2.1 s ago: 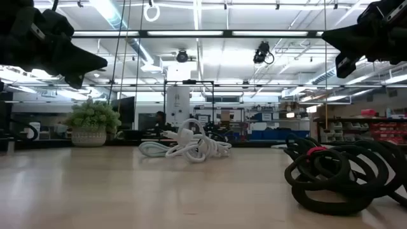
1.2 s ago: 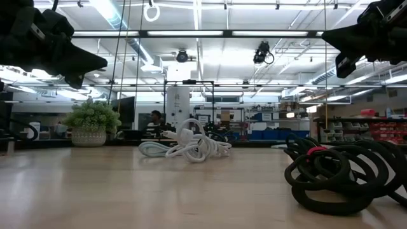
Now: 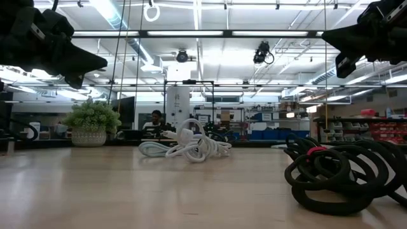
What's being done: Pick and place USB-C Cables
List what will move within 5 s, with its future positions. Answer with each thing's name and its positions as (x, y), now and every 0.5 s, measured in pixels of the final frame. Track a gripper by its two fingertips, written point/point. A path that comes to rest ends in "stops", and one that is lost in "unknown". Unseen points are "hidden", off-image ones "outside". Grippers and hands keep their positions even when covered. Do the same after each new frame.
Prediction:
robot's right gripper: (322, 36)/(321, 37) (322, 36)/(321, 37) (323, 27)/(322, 28) (319, 20)/(318, 21) (311, 10)/(311, 11) (268, 0)/(267, 1) (228, 41)/(228, 41) (209, 91)/(206, 91) (195, 124)/(181, 116) (195, 145)/(182, 137) (183, 146)/(179, 143)

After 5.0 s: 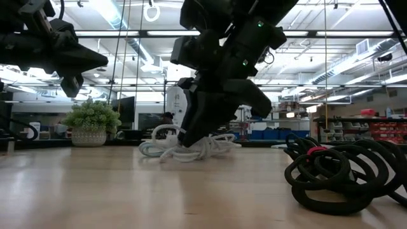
white coiled cable: (194, 144) (177, 93) (151, 37) (145, 21) (141, 5) hidden hidden hidden (16, 7) (13, 9) hidden
robot's left gripper: (108, 63)/(108, 61) (108, 29)/(107, 27) (109, 31)/(108, 29) (106, 27)/(96, 14) (102, 34)/(85, 16) outside outside outside outside outside outside
robot's right gripper: (183, 146)/(179, 143) (165, 72)/(164, 71) (136, 7)/(136, 7) outside outside outside outside outside outside outside outside

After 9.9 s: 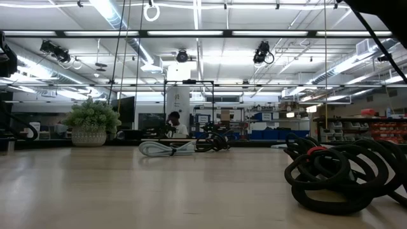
light blue bundled cable: (167, 149) (167, 149) (167, 149) (167, 149) (167, 149) (168, 149) (174, 149) (177, 149) (179, 149) (189, 149) (162, 120)
robot's right gripper: outside outside outside outside outside (99, 107)/(111, 105) (145, 143)/(152, 139) (146, 124)/(153, 123) (151, 149)/(158, 143) (168, 156)/(172, 149) (152, 141)/(153, 140)

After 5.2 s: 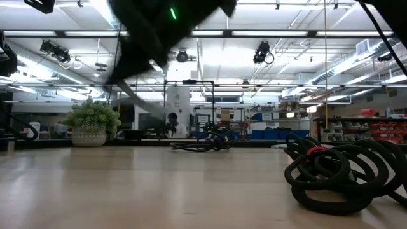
light blue bundled cable: (141, 101) (32, 11) hidden hidden hidden hidden hidden hidden hidden hidden hidden
black cable with red tie: (345, 174) (345, 174) (345, 174) (345, 174) (345, 174) (345, 174) (345, 174) (345, 174) (345, 174) (340, 173) (191, 92)
robot's right gripper: (100, 85)/(101, 85) outside outside outside (4, 9)/(28, 19) (139, 82)/(147, 80) (260, 85)/(259, 90) (318, 90)/(282, 93) (338, 136)/(297, 134) (348, 179)/(308, 174) (257, 142)/(244, 139)

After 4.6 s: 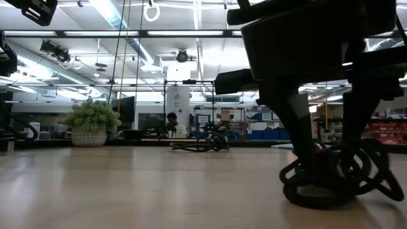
black cable with red tie: (339, 173) (155, 71) hidden hidden hidden hidden hidden hidden hidden hidden hidden
robot's right gripper: (342, 180)/(310, 175) (188, 100)/(177, 99) outside outside outside outside outside outside outside outside outside

